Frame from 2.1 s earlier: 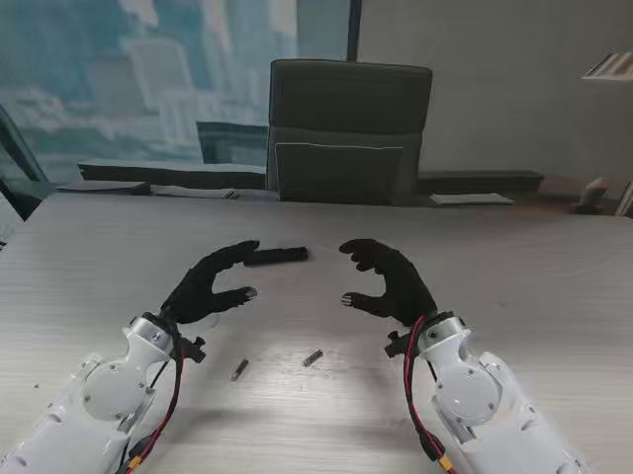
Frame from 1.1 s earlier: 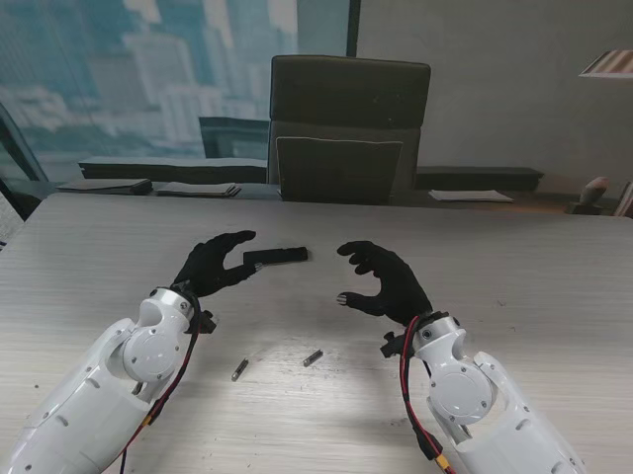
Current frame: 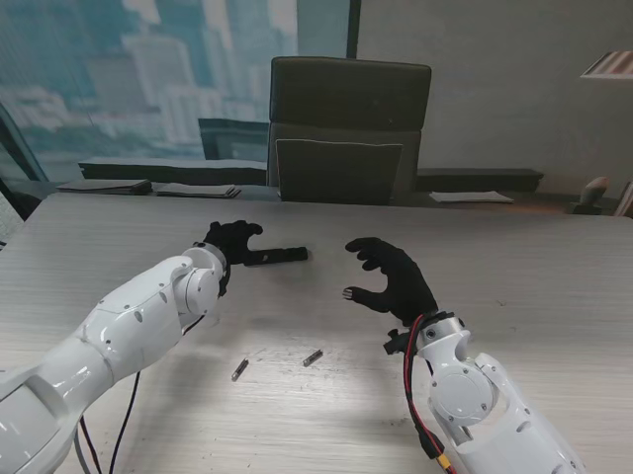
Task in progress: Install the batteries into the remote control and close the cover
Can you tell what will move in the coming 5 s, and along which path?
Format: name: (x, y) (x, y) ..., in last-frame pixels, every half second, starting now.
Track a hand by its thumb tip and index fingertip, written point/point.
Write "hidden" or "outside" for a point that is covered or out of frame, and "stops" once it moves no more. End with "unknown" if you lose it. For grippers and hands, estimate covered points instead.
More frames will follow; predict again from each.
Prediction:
black remote control: (276, 257) (276, 257) (277, 258) (281, 262) (287, 279) (283, 302) (281, 307) stops
left robot hand: (269, 258)/(261, 232) (263, 263)/(262, 238) (262, 268)/(266, 245) (265, 275)/(273, 253) (266, 291)/(276, 272) (261, 308)/(270, 292) (258, 314)/(266, 298) (256, 313)/(262, 296) (250, 314)/(257, 295) stops
right robot hand: (344, 293)/(346, 247) (344, 293)/(346, 248) (344, 291)/(346, 248) (343, 290)/(347, 248) (343, 289)/(346, 248) (343, 290)/(346, 248) (338, 292)/(340, 253) (326, 298)/(327, 262) (324, 298)/(326, 264) (323, 299)/(326, 265) (323, 314)/(323, 286)

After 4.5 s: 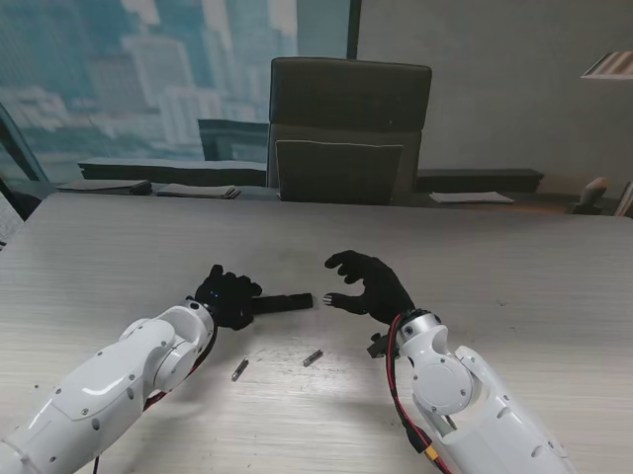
right robot hand: (323, 299)/(326, 265) (323, 315)/(323, 287) (323, 331)/(319, 309) (318, 352)/(312, 337) (318, 354)/(312, 340) (318, 358)/(311, 347) (315, 356)/(310, 344) (311, 354)/(310, 341) (302, 348)/(311, 338) (305, 348)/(311, 338) (315, 346)/(303, 337)

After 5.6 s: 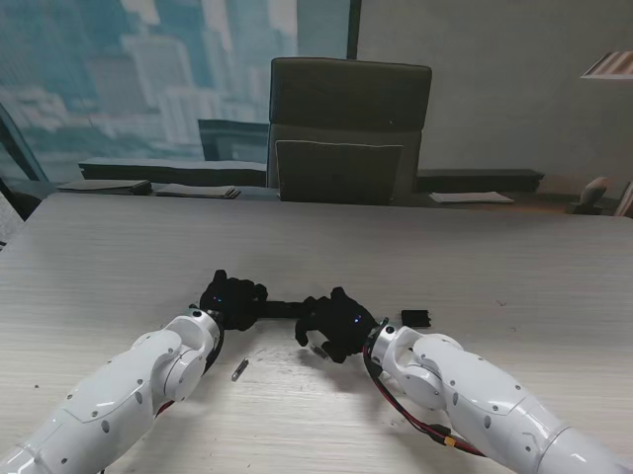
small battery: (318, 352) (320, 354) (320, 355) (318, 354) (315, 351) (307, 339) (305, 319) (304, 308) stops
right robot hand: (322, 346)/(303, 345) (323, 349)/(308, 350) (323, 353)/(314, 355) (322, 352)/(315, 353) (317, 350)/(312, 348) (309, 340)/(305, 335) (306, 321)/(303, 313) (304, 311)/(301, 301) (304, 312)/(301, 302) (303, 312)/(300, 302) (302, 312)/(296, 300)

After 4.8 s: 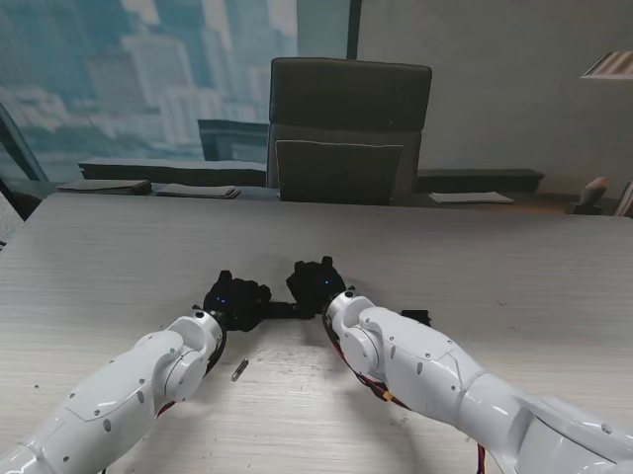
right robot hand: (302, 312)/(299, 302) (302, 311)/(292, 296) (292, 292)/(299, 276) (304, 286)/(317, 276) (303, 293)/(318, 282) (301, 296)/(316, 285) (301, 299)/(314, 288) stops

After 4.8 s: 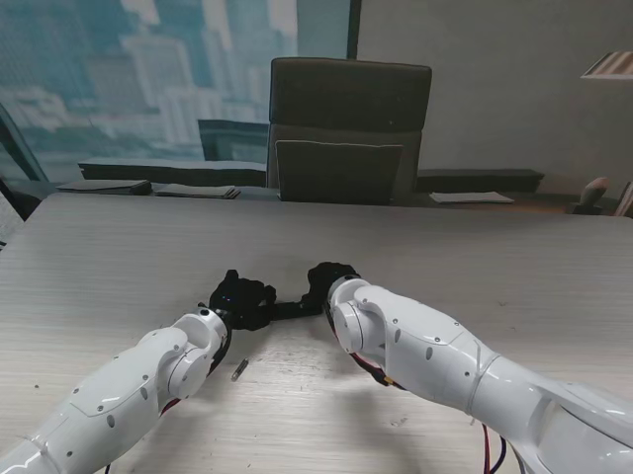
right robot hand: (302, 301)/(312, 288) (302, 302)/(310, 288) (302, 302)/(309, 288) (301, 302)/(307, 288) (299, 302)/(306, 288) (297, 302)/(304, 288) (294, 302)/(302, 289) (291, 302)/(300, 290) (292, 307)/(299, 290) (293, 308)/(296, 290) (290, 307)/(293, 290)

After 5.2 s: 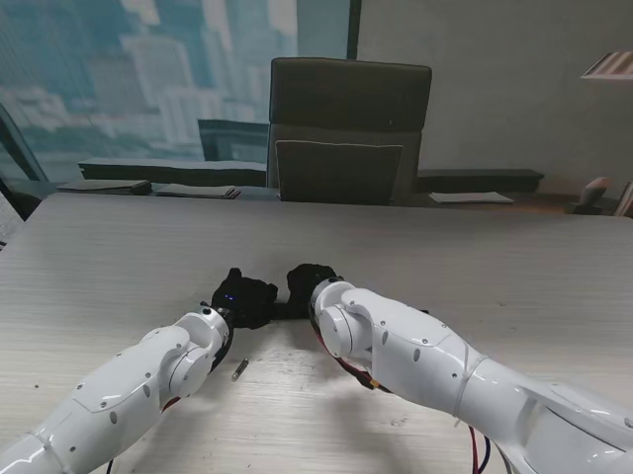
black remote control: (285, 312) (283, 311) (281, 311) (276, 310) (269, 307) (265, 306) stops
small battery: hidden (301, 309) hidden hidden (288, 304) (284, 302) stops
small battery: (239, 370) (239, 370) (239, 370) (239, 370) (239, 370) (239, 370) (239, 370) (240, 371) (243, 371) (274, 351) (301, 336)
left robot hand: (266, 319)/(273, 299) (266, 319)/(273, 299) (263, 318)/(271, 298) (259, 317)/(268, 296) (254, 315)/(262, 294) (250, 313)/(257, 293) stops
right robot hand: (289, 307)/(292, 289) (283, 306)/(290, 291) (282, 330)/(278, 314) (266, 350)/(264, 338) (256, 365)/(249, 355) (250, 366)/(240, 356) (243, 371)/(234, 361) (244, 371)/(237, 363) (247, 371)/(240, 364) (277, 354)/(271, 346) (303, 341)/(298, 332)

